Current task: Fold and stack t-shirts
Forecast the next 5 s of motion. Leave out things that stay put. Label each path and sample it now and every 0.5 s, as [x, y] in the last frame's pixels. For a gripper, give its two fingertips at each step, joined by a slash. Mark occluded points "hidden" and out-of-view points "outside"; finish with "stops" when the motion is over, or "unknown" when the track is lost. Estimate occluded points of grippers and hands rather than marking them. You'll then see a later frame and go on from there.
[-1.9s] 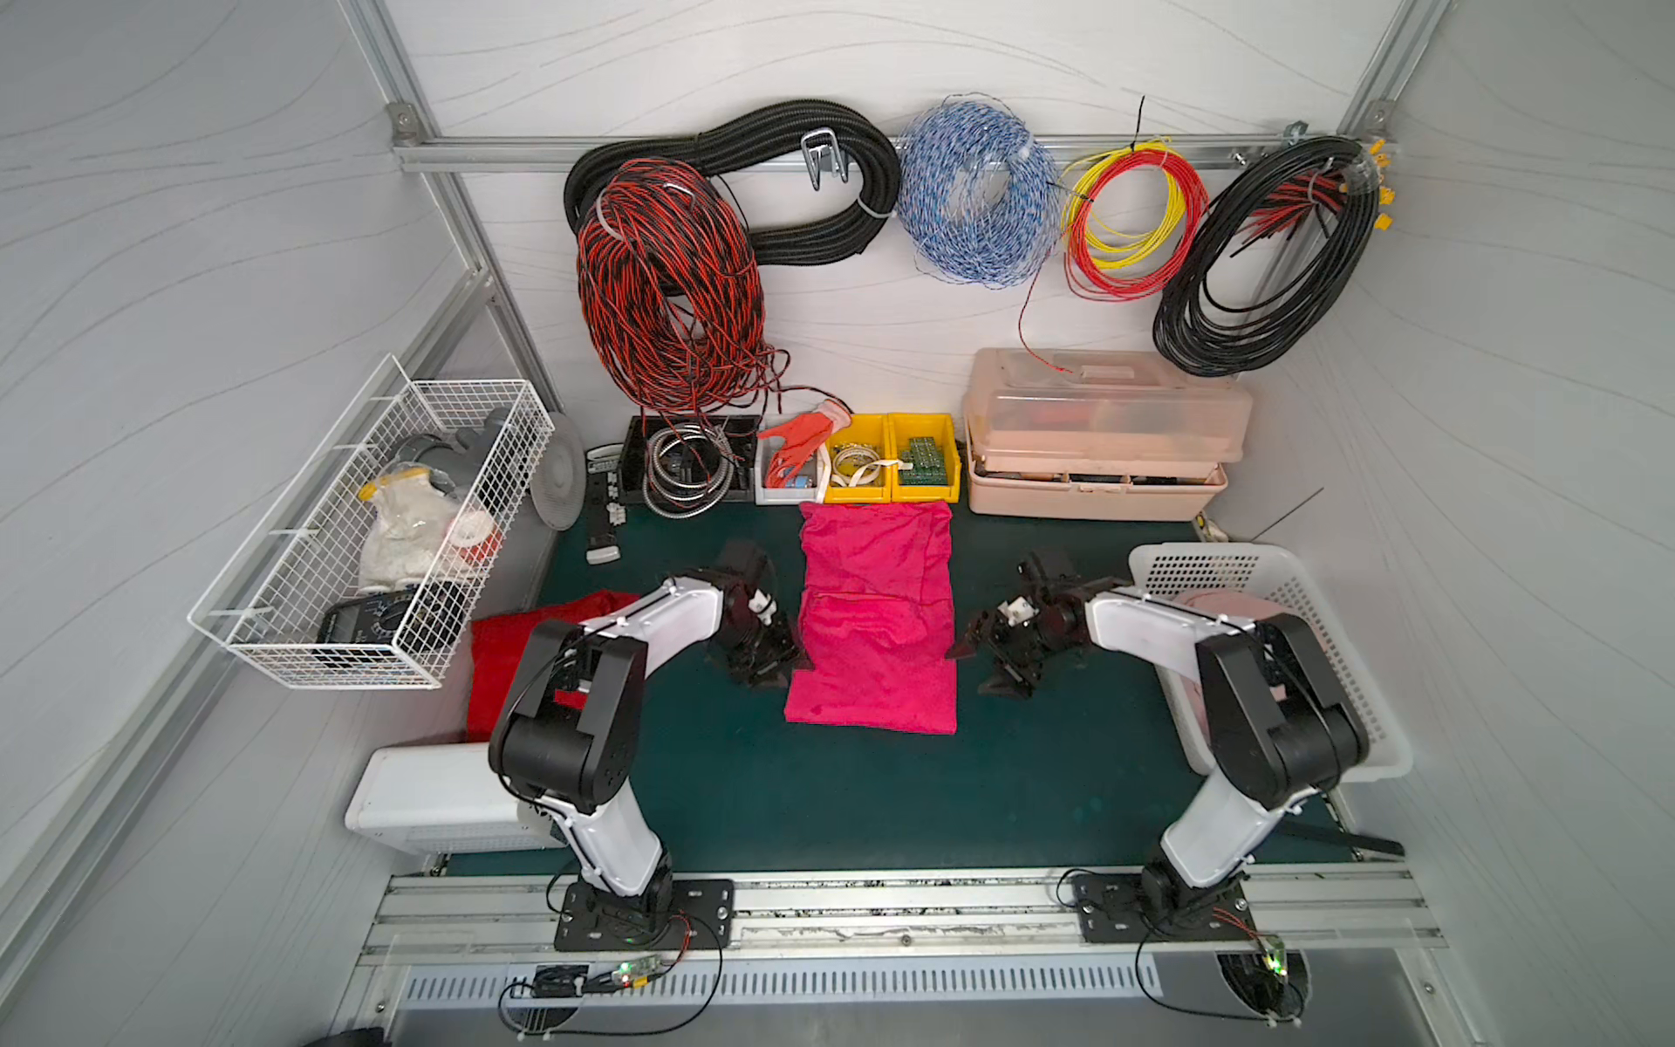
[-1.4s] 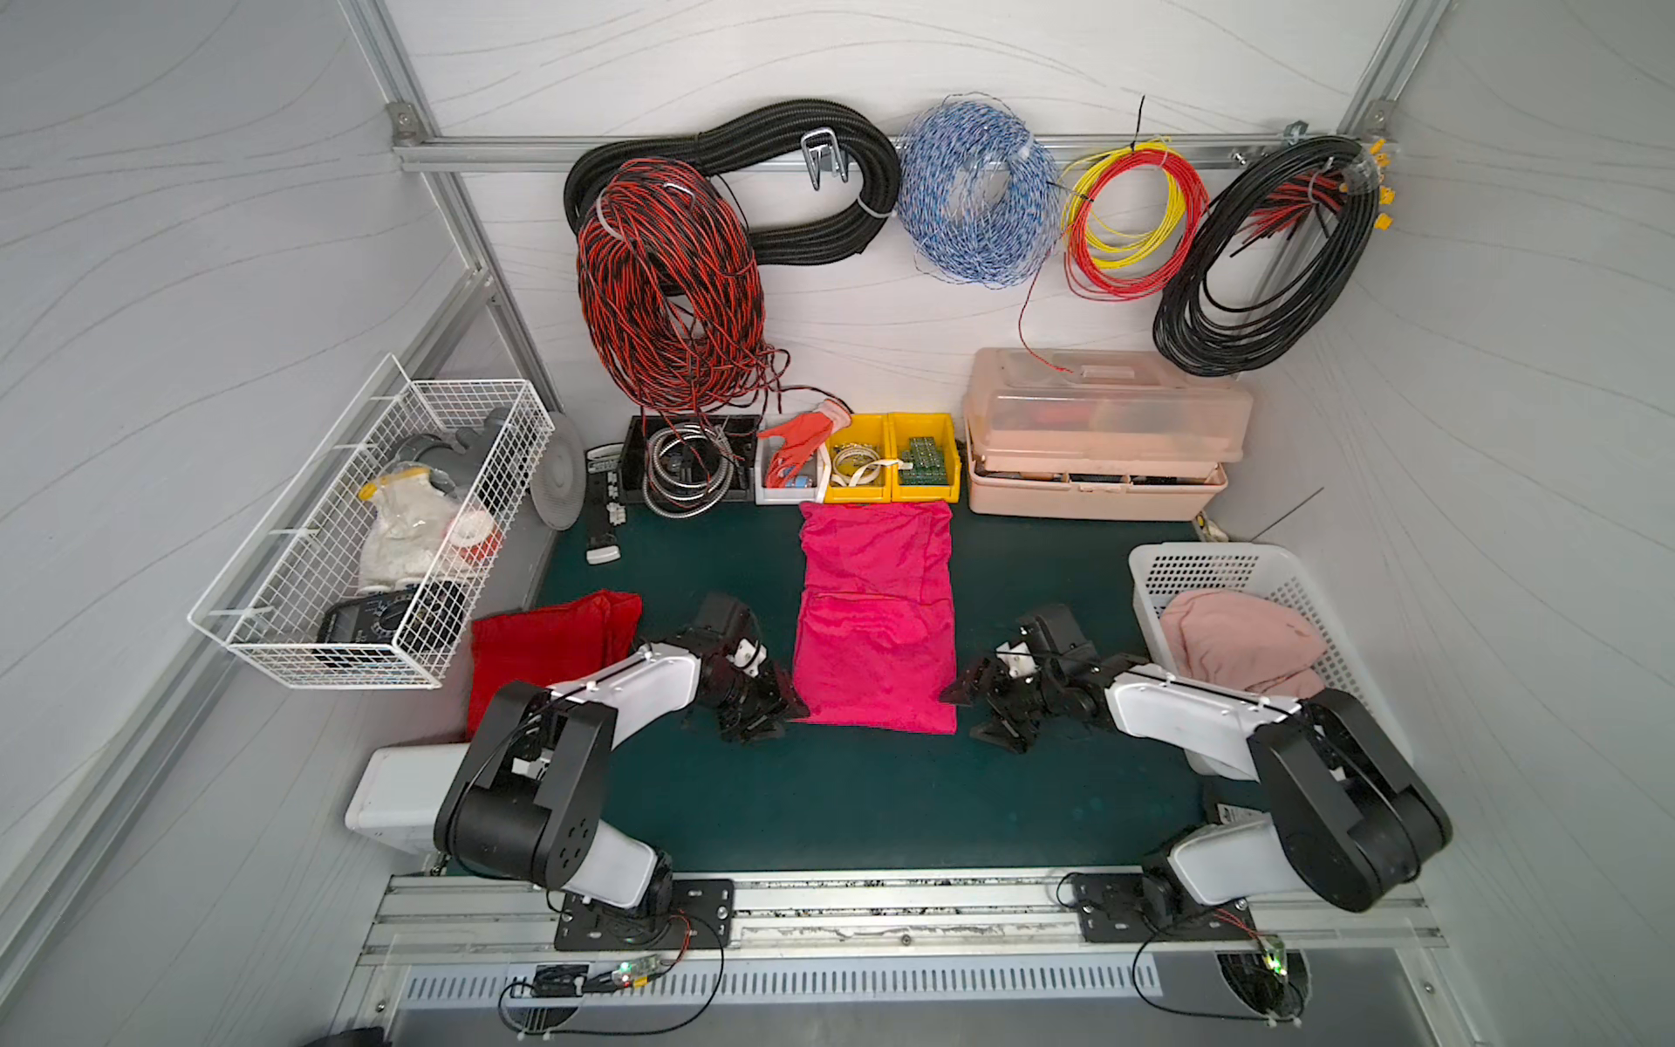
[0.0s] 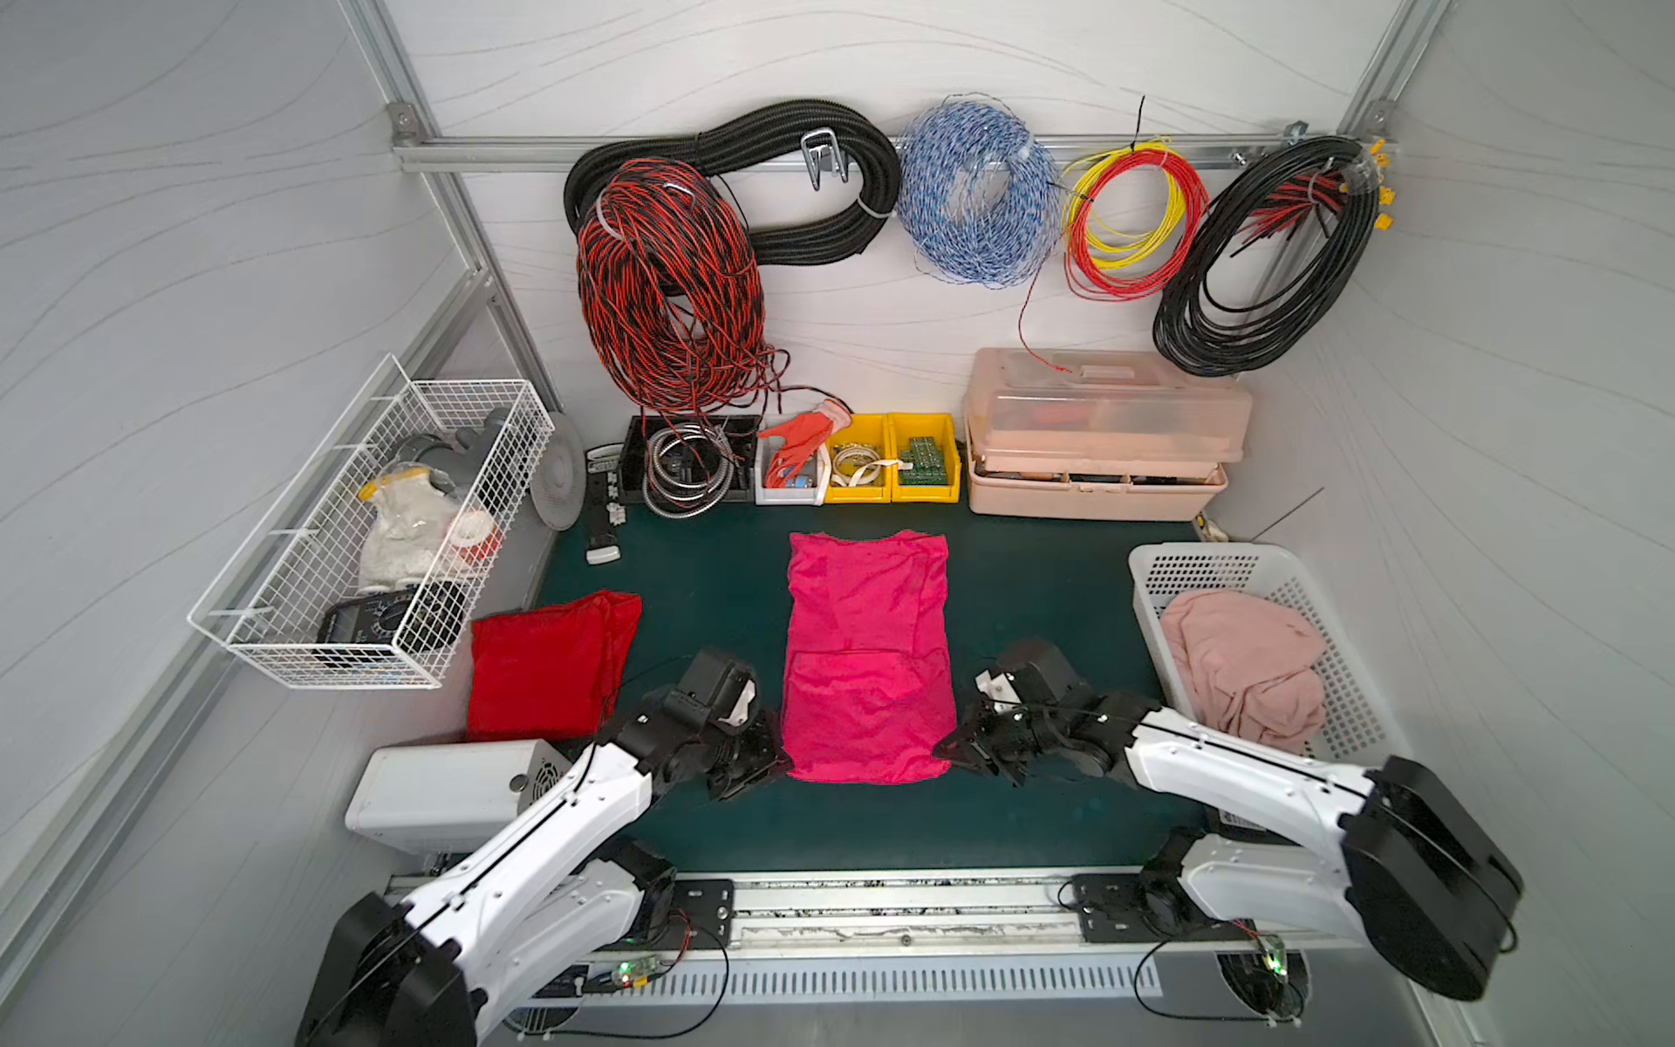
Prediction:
bright pink t-shirt: [869, 660] [872, 630] [879, 620] [869, 602] stops
left gripper: [780, 775]/[790, 762] [780, 661]/[791, 648] [801, 581]/[811, 568] [777, 547]/[801, 529] [780, 547]/[806, 526] [801, 560]/[823, 546] [805, 577]/[825, 565] [783, 600]/[808, 582] [762, 623]/[790, 599] [766, 622]/[788, 596] [775, 620]/[792, 595]
right gripper: [950, 762]/[937, 749] [962, 674]/[949, 658] [987, 605]/[974, 581] [958, 539]/[934, 508] [963, 547]/[942, 526] [945, 567]/[924, 551] [944, 584]/[926, 568] [968, 597]/[959, 575] [992, 610]/[992, 581] stops

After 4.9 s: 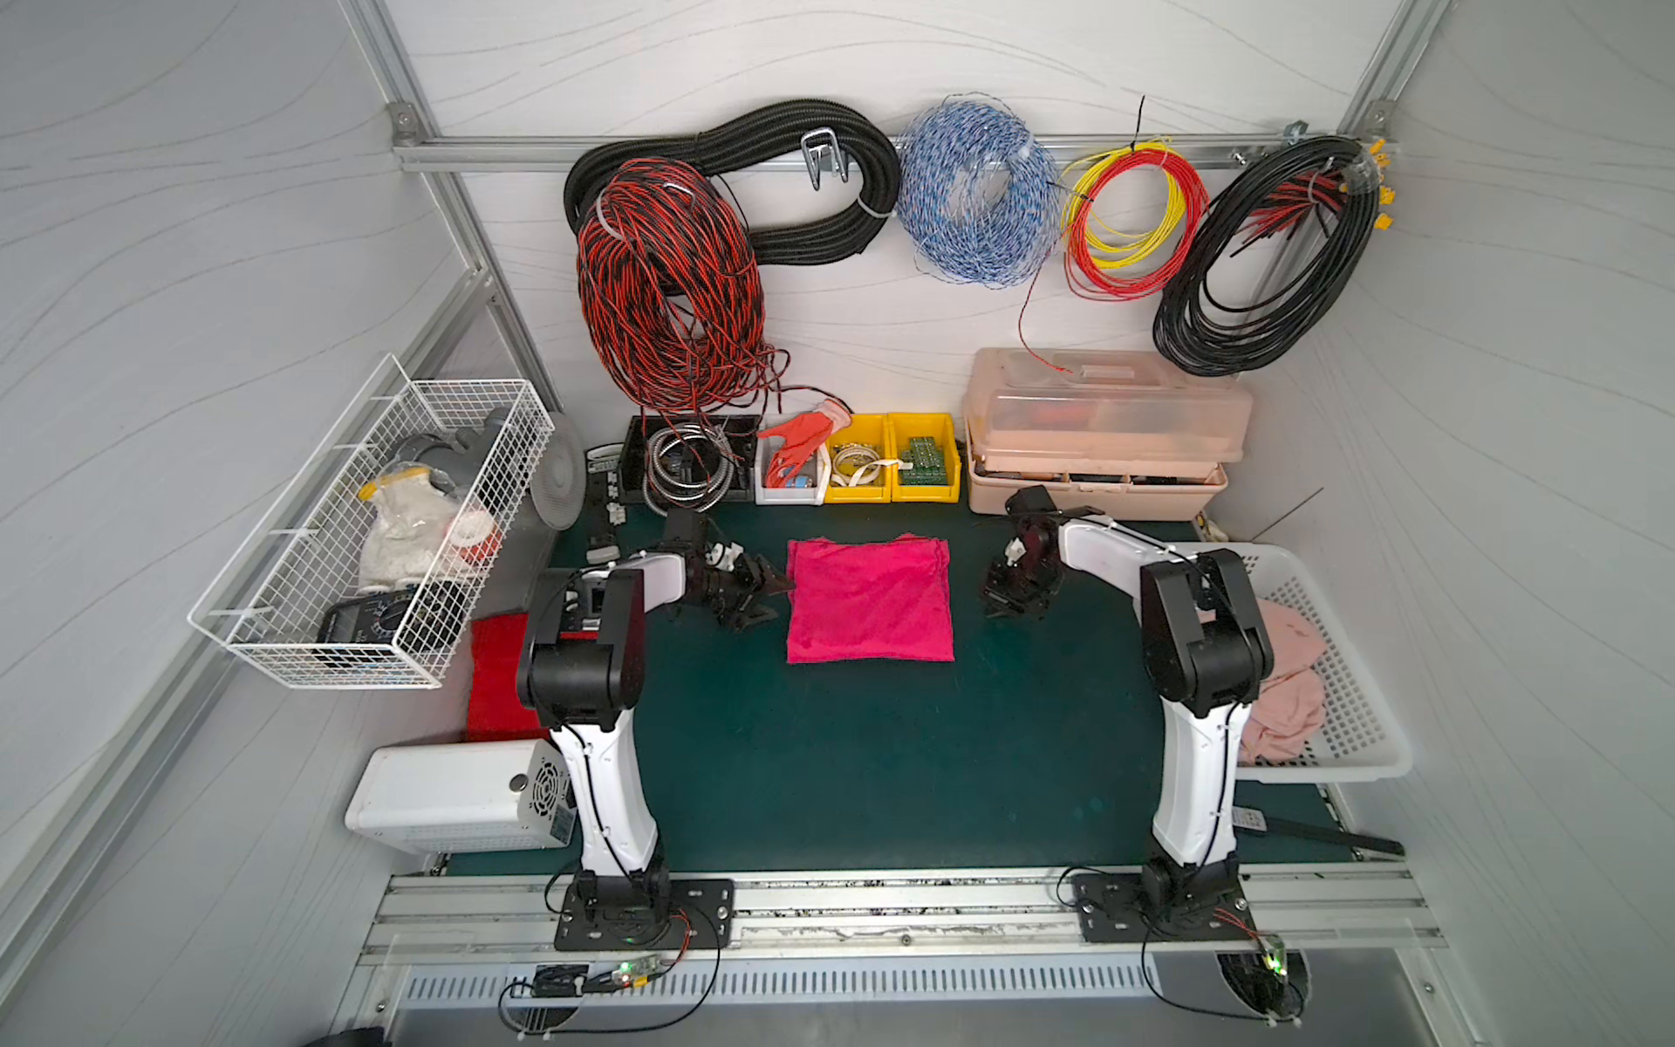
bright pink t-shirt: [869, 602] [869, 603] [869, 605] [830, 612] [690, 620] [606, 647] [580, 660] [572, 669] [560, 675] stops
left gripper: [769, 620]/[785, 594] [798, 618]/[818, 598] [827, 615]/[851, 602] [780, 607]/[796, 597] [698, 583]/[717, 572] [605, 605]/[623, 593] [574, 622]/[594, 609] [573, 632]/[594, 617] [586, 639]/[610, 623] [733, 602]/[728, 565] [721, 631]/[716, 596]
right gripper: [989, 615]/[989, 586] [957, 607]/[949, 584] [924, 599]/[908, 581] [926, 628]/[929, 605] [971, 687]/[965, 661] [997, 708]/[987, 684] [1013, 718]/[1000, 695] [1026, 722]/[1013, 696] [1029, 722]/[1013, 696] [984, 652]/[989, 615] [1041, 658]/[1046, 621]

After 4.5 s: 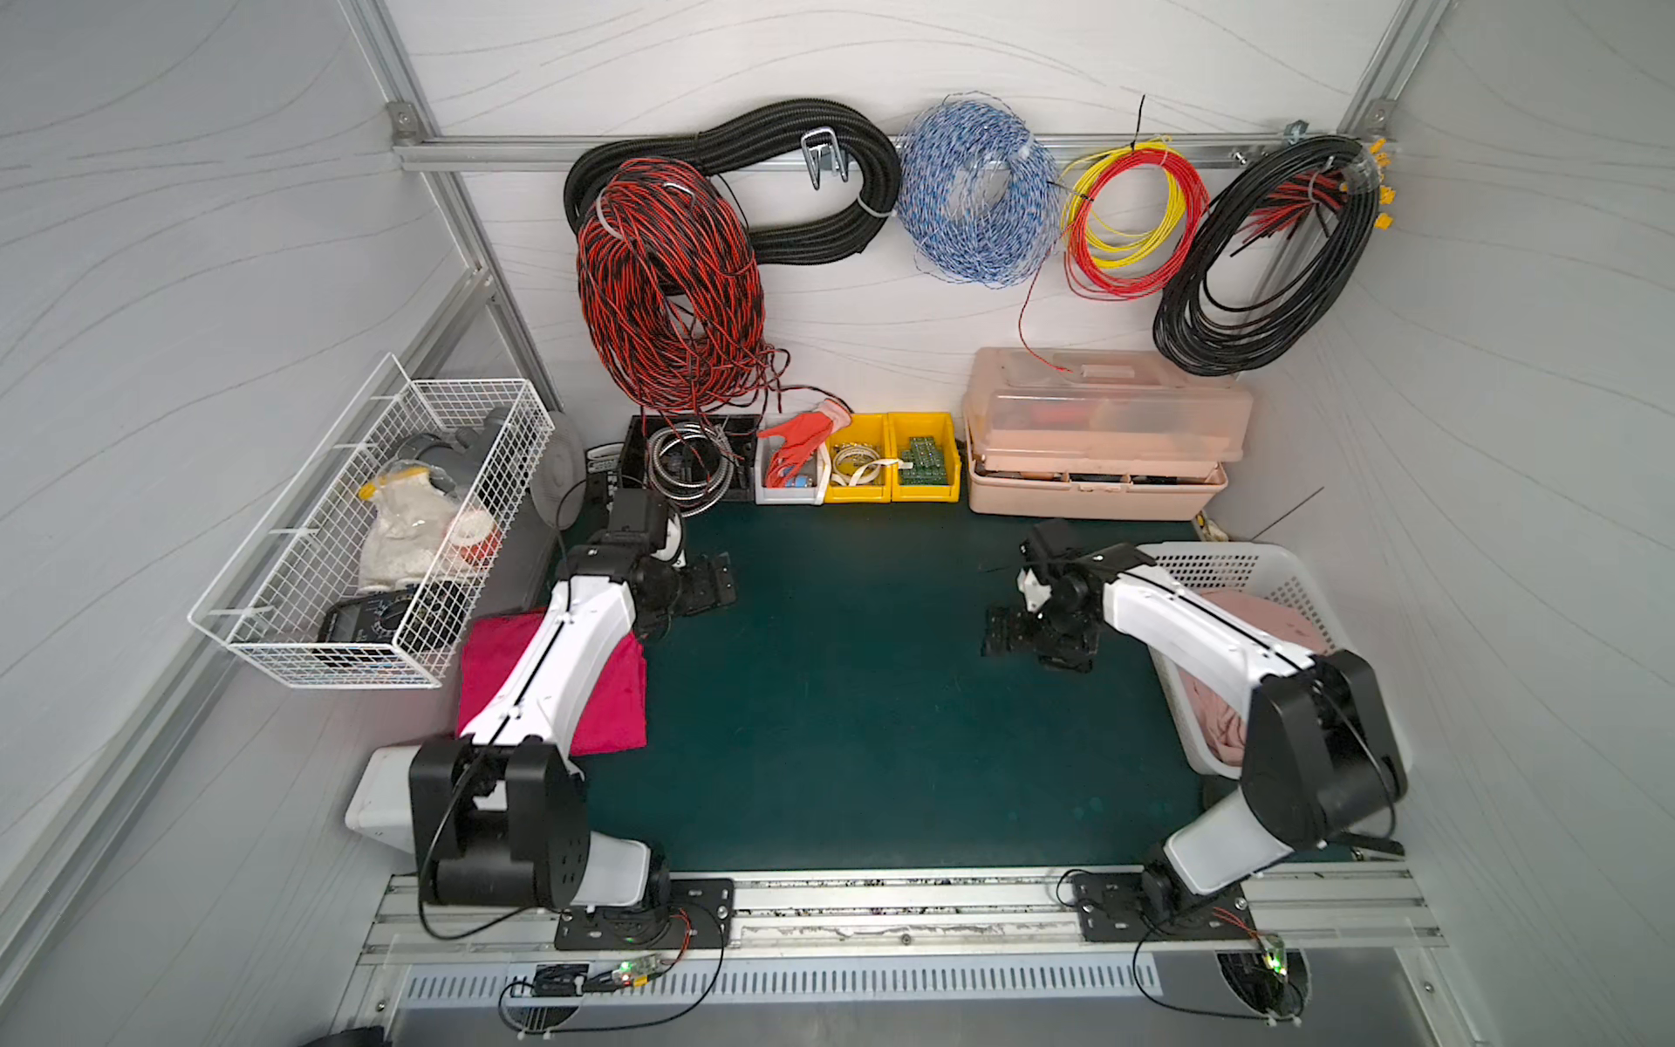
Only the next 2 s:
left gripper: [733, 602]/[728, 565] [721, 631]/[716, 596] [715, 649]/[707, 612] [715, 641]/[707, 605] [720, 636]/[712, 599]
right gripper: [984, 652]/[989, 615] [1041, 658]/[1046, 621] [1076, 636]/[1086, 605] [1068, 607]/[1076, 576] [1068, 605]/[1073, 573]

